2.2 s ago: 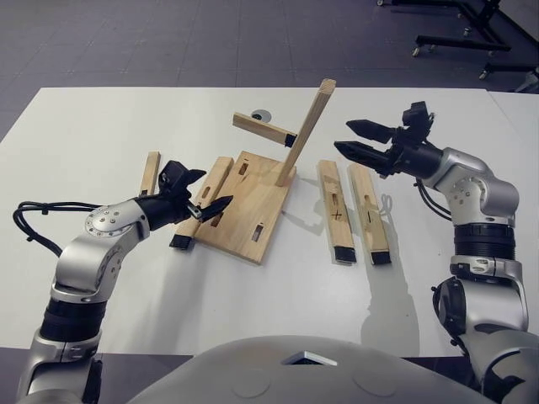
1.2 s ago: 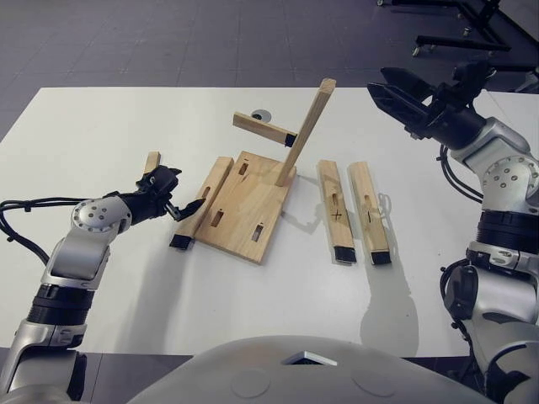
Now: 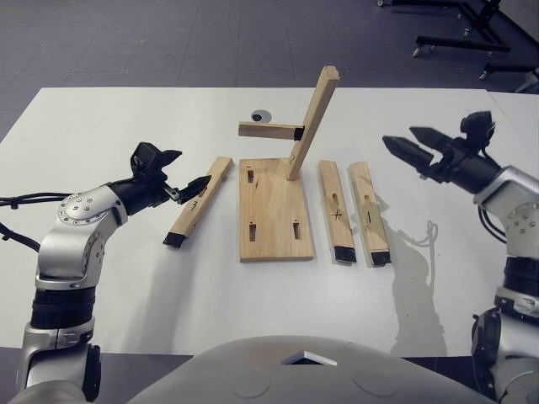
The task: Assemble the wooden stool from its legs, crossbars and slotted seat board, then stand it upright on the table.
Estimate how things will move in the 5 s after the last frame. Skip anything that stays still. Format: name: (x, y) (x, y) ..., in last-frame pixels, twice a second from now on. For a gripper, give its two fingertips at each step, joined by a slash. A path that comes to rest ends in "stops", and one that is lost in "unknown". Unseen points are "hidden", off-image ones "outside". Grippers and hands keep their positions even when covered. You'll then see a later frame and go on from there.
wooden leg marked 1: (369, 212) (369, 213) (368, 211) (368, 210) (373, 212) (384, 184) (405, 115) (427, 46) (384, 21) (312, 52) (296, 66)
left gripper: (182, 152)/(211, 176) (168, 139)/(202, 156) (161, 134)/(197, 149) (160, 132)/(197, 149) (161, 133)/(198, 150) (162, 116)/(198, 131) (161, 71)/(195, 80) (161, 27)/(192, 30) (196, 0)/(225, 0) (252, 0)/(281, 0) (267, 0)/(294, 0)
right gripper: (382, 137)/(409, 128) (359, 191)/(390, 185) (353, 201)/(379, 194) (354, 201)/(373, 193) (357, 204)/(376, 197) (366, 177)/(384, 170) (387, 109)/(407, 105) (408, 41)/(429, 39) (365, 0)/(386, 0) (291, 20)/(310, 7) (274, 43)/(291, 21)

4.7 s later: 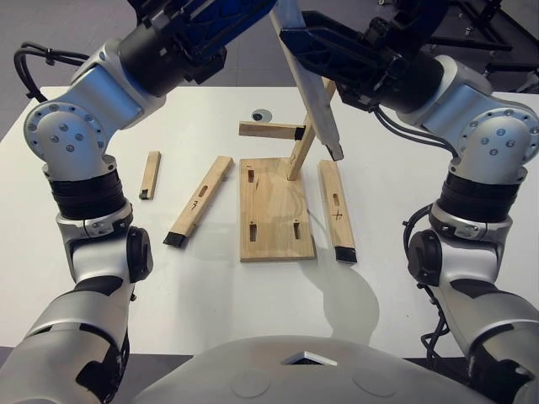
wooden leg marked 1: (302, 61) (292, 69) (291, 71) (288, 70) (286, 77) (240, 61) (194, 45) (159, 37) (170, 64) (181, 91) (191, 113)
left gripper: (265, 0)/(295, 0) (268, 0)/(293, 0) (278, 0)/(296, 0) (279, 0)/(294, 0) (285, 0)/(297, 0) (245, 0)/(257, 0) (206, 0)/(217, 0) (176, 5)/(186, 6) (184, 33)/(192, 38) (192, 60)/(197, 69) (200, 83)/(203, 94)
right gripper: (279, 33)/(297, 12) (271, 50)/(287, 28) (268, 50)/(285, 28) (264, 49)/(281, 27) (264, 55)/(280, 31) (336, 35)/(354, 20) (409, 16)/(429, 9) (456, 13)/(475, 11) (396, 78)/(410, 67) (336, 143)/(344, 123) (286, 199)/(289, 171)

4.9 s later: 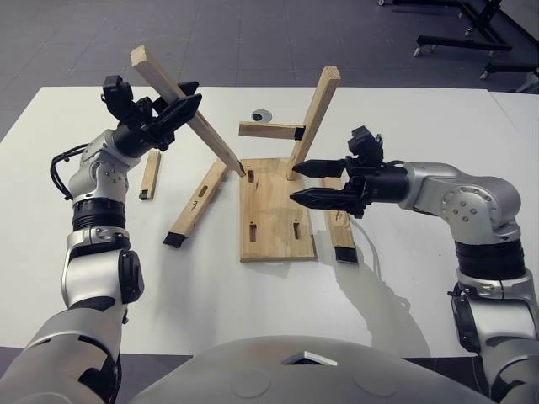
slotted wooden seat board: (275, 208) (275, 208) (275, 208) (275, 208) (276, 208) (279, 208) (291, 211) (294, 215) (298, 217) (303, 218) (306, 219)
wooden leg marked 2: (312, 125) (312, 125) (312, 125) (312, 125) (312, 125) (312, 123) (318, 124) (320, 126) (323, 128) (327, 127) (329, 127)
short wooden crossbar: (271, 130) (271, 130) (271, 130) (271, 130) (271, 130) (271, 130) (279, 133) (281, 136) (284, 139) (289, 140) (291, 141)
wooden leg marked 1: (190, 113) (195, 115) (199, 116) (198, 116) (196, 115) (195, 119) (204, 122) (213, 128) (221, 132) (224, 130) (228, 132)
wooden leg marked 4: (336, 210) (336, 210) (336, 210) (336, 210) (336, 210) (336, 210) (339, 211) (340, 212) (342, 212) (346, 210) (348, 210)
left gripper: (199, 82)/(202, 94) (203, 84)/(206, 95) (206, 86)/(210, 96) (206, 87)/(209, 97) (204, 85)/(207, 96) (204, 90)/(208, 101) (212, 94)/(216, 105) (223, 101)/(226, 112) (231, 105)/(235, 116) (233, 101)/(237, 112) (237, 103)/(241, 114)
right gripper: (289, 195)/(291, 168) (273, 214)/(278, 184) (257, 233)/(265, 199) (259, 238)/(269, 199) (268, 240)/(272, 195) (277, 241)/(272, 194) (295, 244)/(287, 198) (299, 247)/(289, 201) (304, 250)/(292, 204) (314, 251)/(301, 205) (317, 244)/(305, 197)

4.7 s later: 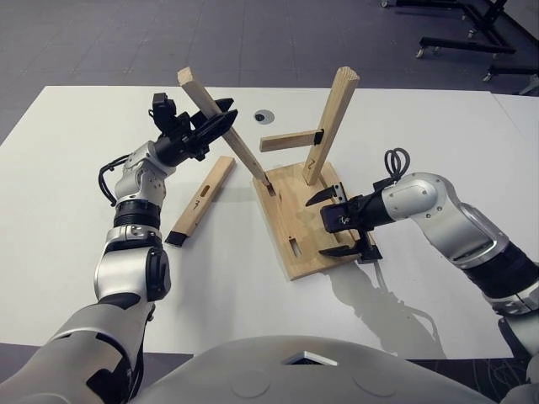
wooden leg marked 1: (225, 129) (229, 134) (234, 139) (237, 141) (241, 141) (246, 138) (251, 135) (255, 134) stops
left gripper: (234, 99)/(238, 110) (239, 106)/(243, 117) (244, 112)/(248, 123) (248, 115)/(253, 127) (255, 118)/(260, 132) (260, 117)/(267, 131) (264, 115)/(272, 130) (269, 114)/(277, 130) (273, 115)/(281, 131) (273, 119)/(282, 134) (272, 116)/(280, 130)
right gripper: (318, 252)/(305, 205) (316, 239)/(306, 192) (313, 226)/(307, 179) (311, 222)/(307, 174) (310, 224)/(307, 177) (308, 225)/(305, 178) (306, 225)/(303, 178) (304, 225)/(302, 178) stops

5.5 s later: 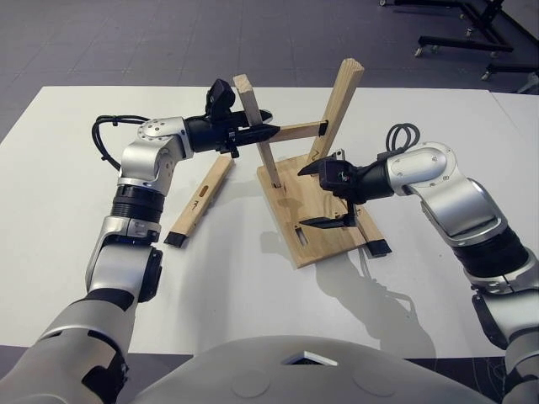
slotted wooden seat board: (311, 209) (311, 207) (311, 207) (311, 207) (311, 207) (311, 207) (312, 206) (311, 206) (308, 205) (305, 203) (302, 199)
wooden leg marked 2: (334, 118) (336, 117) (336, 117) (336, 117) (336, 117) (336, 117) (336, 116) (336, 115) (332, 115) (326, 113) (317, 109)
short wooden crossbar: (296, 131) (298, 130) (298, 130) (298, 130) (298, 130) (298, 130) (298, 129) (298, 129) (295, 128) (290, 127) (281, 125)
left gripper: (272, 114)/(280, 128) (275, 115)/(283, 129) (275, 115)/(283, 129) (275, 115)/(283, 129) (275, 115)/(283, 129) (275, 115)/(284, 129) (278, 118)/(286, 131) (278, 121)/(287, 135) (275, 121)/(284, 135) (270, 120)/(279, 134) (262, 119)/(272, 134)
right gripper: (298, 222)/(297, 175) (298, 221)/(297, 174) (288, 185)/(296, 134) (287, 131)/(292, 103) (286, 90)/(289, 81) (286, 97)/(289, 92) (287, 107)/(290, 102) (290, 113)/(293, 109) (294, 112)/(297, 108) (290, 112)/(294, 108) (275, 113)/(278, 109)

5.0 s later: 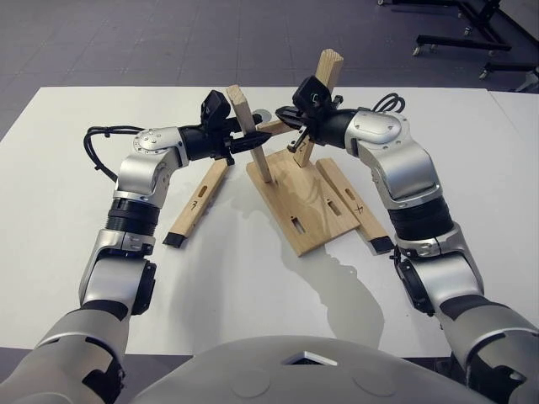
right gripper: (275, 113)/(278, 109) (273, 108)/(276, 104) (271, 102)/(275, 99) (268, 93)/(271, 90) (264, 113)/(268, 109) (266, 101)/(270, 98) (258, 109)/(262, 106) (255, 108)/(259, 105) (255, 107)/(259, 104) (267, 60)/(271, 56) (280, 25)/(285, 21)

